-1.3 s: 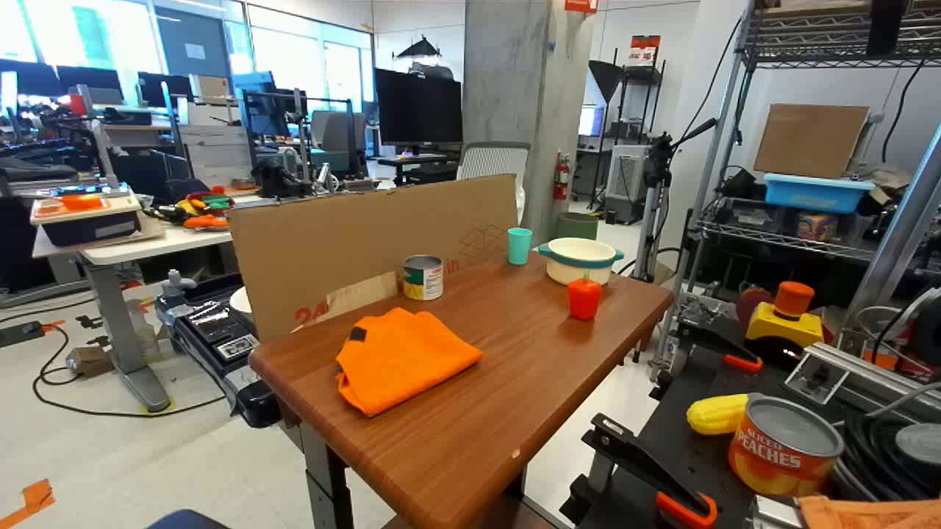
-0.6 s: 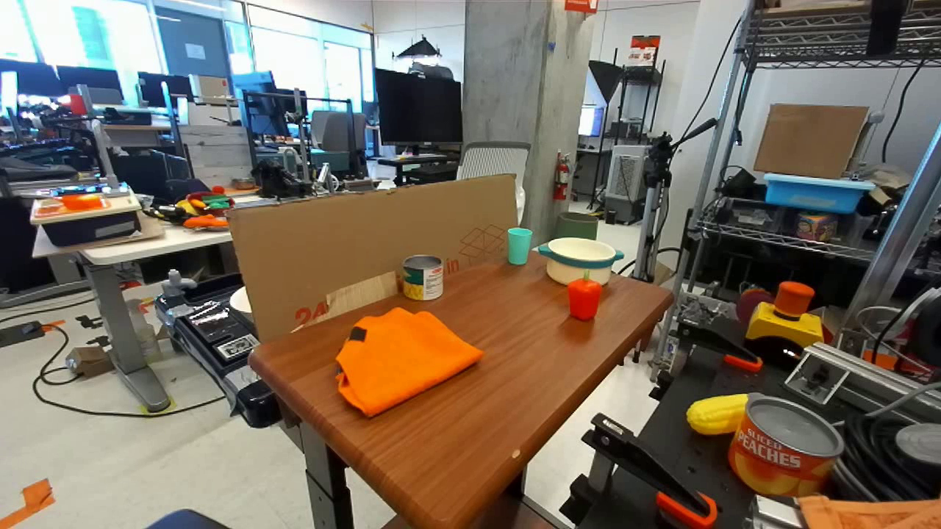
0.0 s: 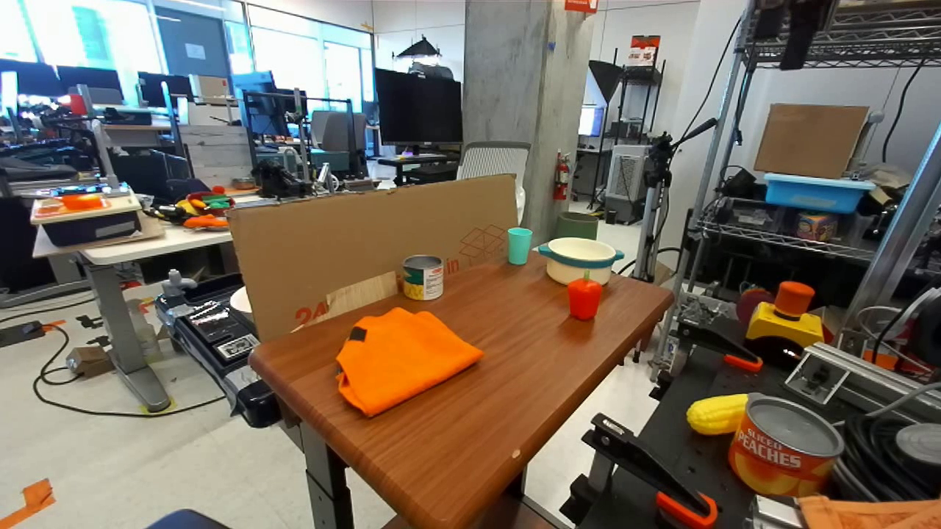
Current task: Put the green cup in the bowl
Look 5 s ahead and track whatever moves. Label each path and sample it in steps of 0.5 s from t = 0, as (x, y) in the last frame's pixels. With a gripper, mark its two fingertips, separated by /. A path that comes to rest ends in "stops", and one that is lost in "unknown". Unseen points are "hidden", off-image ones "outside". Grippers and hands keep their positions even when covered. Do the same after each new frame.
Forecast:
green plastic cup: (519, 245) (519, 245) (519, 245) (519, 245) (519, 245) (519, 245) (518, 245) (516, 235) (516, 210) (550, 192) (572, 205)
gripper: (792, 70)/(768, 43) (671, 84)/(632, 67) (609, 98)/(570, 90) (566, 141)/(532, 140) (548, 187)/(517, 192) (539, 219)/(510, 228) (539, 238)/(515, 247) (531, 235)/(519, 240) (532, 209)/(522, 213) (561, 179)/(554, 182) (610, 203)/(607, 207)

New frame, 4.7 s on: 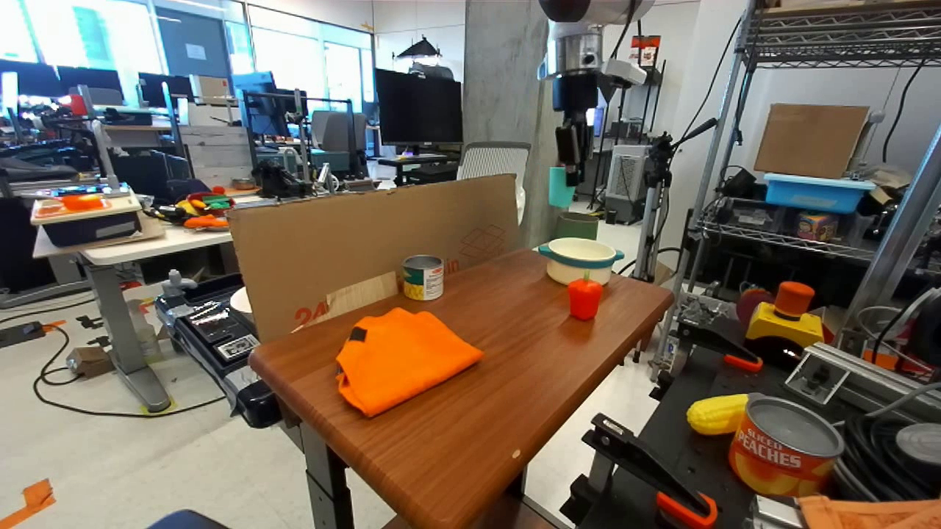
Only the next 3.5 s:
green plastic cup: (562, 187) (578, 214) (588, 237) (585, 243) (581, 248) stops
gripper: (579, 184)/(574, 186) (608, 212)/(604, 216) (607, 233)/(600, 239) (602, 237)/(594, 243) (595, 251)/(586, 258) (600, 238)/(584, 250) (633, 180)/(606, 191) unknown

